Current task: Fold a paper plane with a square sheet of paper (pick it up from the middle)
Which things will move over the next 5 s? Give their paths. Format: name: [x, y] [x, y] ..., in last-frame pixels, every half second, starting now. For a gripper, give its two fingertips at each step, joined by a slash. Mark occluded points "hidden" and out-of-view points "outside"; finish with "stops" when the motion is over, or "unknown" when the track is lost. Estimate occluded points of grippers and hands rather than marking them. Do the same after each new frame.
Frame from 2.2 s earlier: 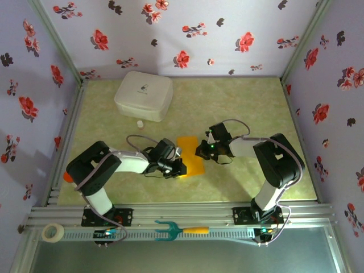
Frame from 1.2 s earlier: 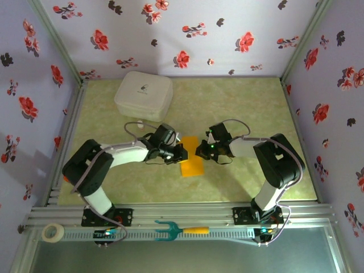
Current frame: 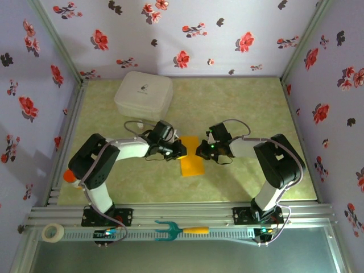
robot's left gripper: [187, 155]/[188, 155] [185, 160]/[185, 160] [184, 153]/[185, 153] [185, 142]/[187, 141] [183, 144]/[184, 143] [183, 144]/[184, 143] [183, 144]/[184, 143] [183, 144]/[184, 143] [183, 144]/[184, 143] [183, 144]/[184, 144] [182, 143]/[186, 140]
robot's right gripper: [197, 155]/[197, 155] [197, 155]/[197, 155] [197, 155]/[197, 155] [197, 155]/[197, 155] [200, 153]/[206, 156] [205, 165]/[212, 169] [204, 168]/[209, 172] [203, 167]/[207, 170] [199, 162]/[204, 167] [196, 156]/[200, 159] [199, 156]/[199, 156]

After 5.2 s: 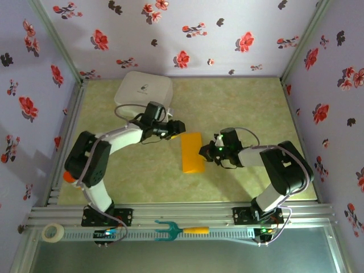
robot's left gripper: [180, 134]/[186, 130] [178, 140]/[184, 140] [194, 162]/[201, 169] [199, 161]/[205, 171] [196, 161]/[201, 170] [198, 165]/[199, 165] [197, 161]/[197, 161] stops
robot's right gripper: [198, 154]/[198, 154] [198, 152]/[199, 154] [198, 152]/[199, 153] [198, 152]/[198, 153] [198, 153]/[199, 154] [198, 153]/[199, 154] [205, 146]/[208, 150] [207, 154]/[209, 156] [207, 157]/[208, 158] [205, 159]/[206, 160] [199, 160]/[200, 161]

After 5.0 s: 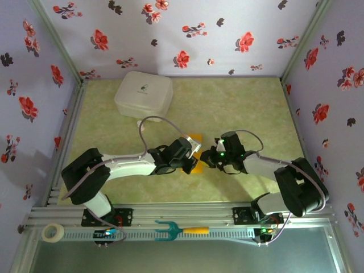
robot's right gripper: [199, 160]/[200, 160] [198, 158]/[199, 159] [198, 158]/[199, 159] [199, 163]/[200, 164] [194, 161]/[195, 162] [194, 161]/[195, 162] [199, 165]/[199, 166] [206, 166]/[207, 167] [201, 163]/[202, 163] [199, 162]/[200, 163] [199, 161]/[199, 161]

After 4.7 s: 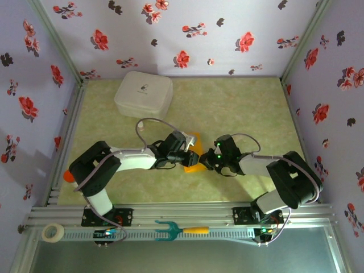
robot's left gripper: [196, 158]/[199, 159] [198, 158]/[198, 158] [194, 156]/[195, 156] [191, 158]/[191, 158] [192, 157]/[192, 157] [193, 160]/[193, 160] [192, 160]/[192, 160] [191, 159]/[191, 159] [190, 158]/[190, 158] stops

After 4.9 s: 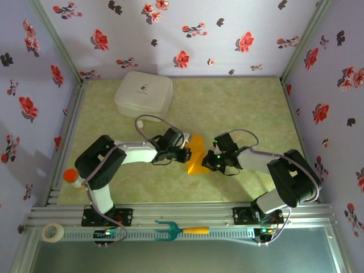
robot's right gripper: [203, 165]/[204, 166] [203, 165]/[204, 166] [203, 165]/[204, 166] [203, 165]/[204, 166] [203, 165]/[204, 166] [203, 165]/[204, 166] [203, 165]/[204, 166] [203, 165]/[204, 166] [202, 158]/[202, 158] [194, 153]/[194, 153] [196, 159]/[197, 159]

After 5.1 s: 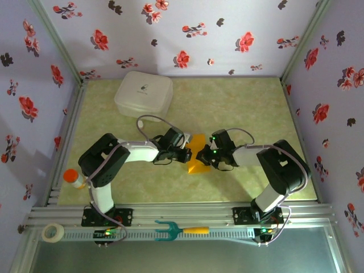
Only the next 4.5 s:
robot's left gripper: [190, 157]/[191, 157] [191, 157]/[191, 157] [191, 157]/[191, 157] [191, 157]/[191, 157] [191, 157]/[191, 157] [191, 157]/[191, 157] [188, 155]/[193, 156] [192, 152]/[193, 152] [197, 164]/[198, 164] [197, 165]/[198, 165]
robot's right gripper: [196, 159]/[197, 159] [199, 152]/[199, 152] [202, 153]/[202, 154] [204, 152]/[204, 152] [204, 147]/[204, 147] [197, 158]/[197, 158] stops

